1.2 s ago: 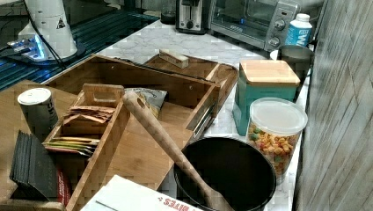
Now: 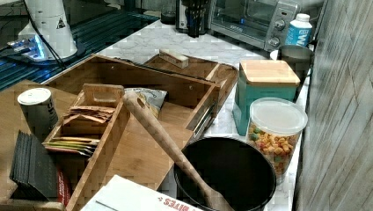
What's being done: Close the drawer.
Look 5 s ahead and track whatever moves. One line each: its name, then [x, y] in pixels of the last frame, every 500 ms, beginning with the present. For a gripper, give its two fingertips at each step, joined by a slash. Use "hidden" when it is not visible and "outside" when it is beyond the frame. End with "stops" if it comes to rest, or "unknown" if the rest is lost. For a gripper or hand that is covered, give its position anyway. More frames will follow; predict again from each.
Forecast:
wooden drawer: [142, 97] [142, 97] [142, 97] [142, 97] [142, 97] [133, 105] hidden hidden hidden hidden hidden
robot gripper: [194, 37]/[196, 34] [187, 53]/[190, 49] [180, 68]/[183, 65] [176, 75]/[179, 71] [174, 76]/[177, 72] [167, 85]/[170, 81] [156, 96]/[159, 91] [143, 108]/[147, 103] [136, 115]/[140, 109] stops

